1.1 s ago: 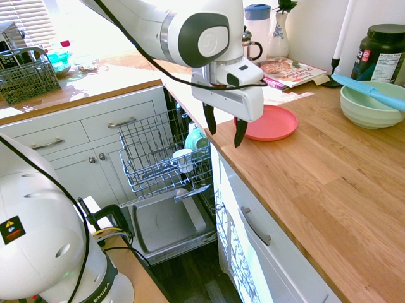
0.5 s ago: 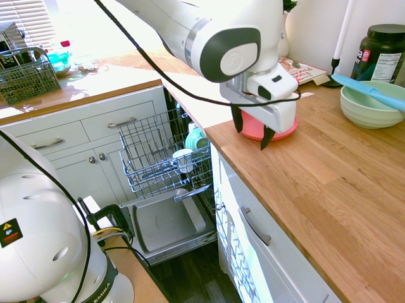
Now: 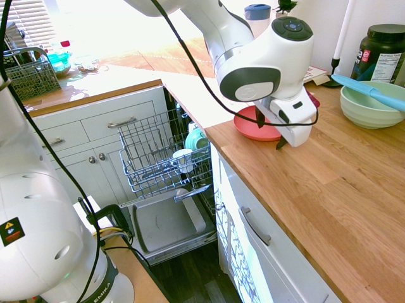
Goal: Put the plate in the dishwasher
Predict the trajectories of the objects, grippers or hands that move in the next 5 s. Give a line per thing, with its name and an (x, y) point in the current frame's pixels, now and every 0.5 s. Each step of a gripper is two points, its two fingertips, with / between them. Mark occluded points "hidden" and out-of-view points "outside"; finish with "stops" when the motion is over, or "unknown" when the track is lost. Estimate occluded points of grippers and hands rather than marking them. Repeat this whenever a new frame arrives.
red plate: (265, 123) (263, 122) (262, 121) (259, 120) (254, 119) (255, 120) (260, 103) (205, 47) (154, 83) (158, 102) (159, 124)
robot gripper: (260, 128)/(277, 149) (263, 120)/(280, 141) (261, 120)/(280, 139) (263, 123)/(278, 137) (267, 127)/(275, 135) (276, 129)/(279, 133) (286, 98)/(289, 102) (222, 25)/(225, 28) (156, 62)/(159, 63) (154, 81)/(157, 81) (155, 105)/(159, 104)

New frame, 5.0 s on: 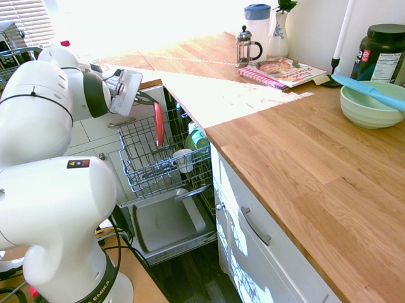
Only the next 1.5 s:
red plate: (159, 124) (151, 138) (150, 141) (150, 142)
robot gripper: (155, 105)/(159, 104) (153, 120)/(156, 118) (150, 121)/(156, 120) (143, 115)/(152, 110)

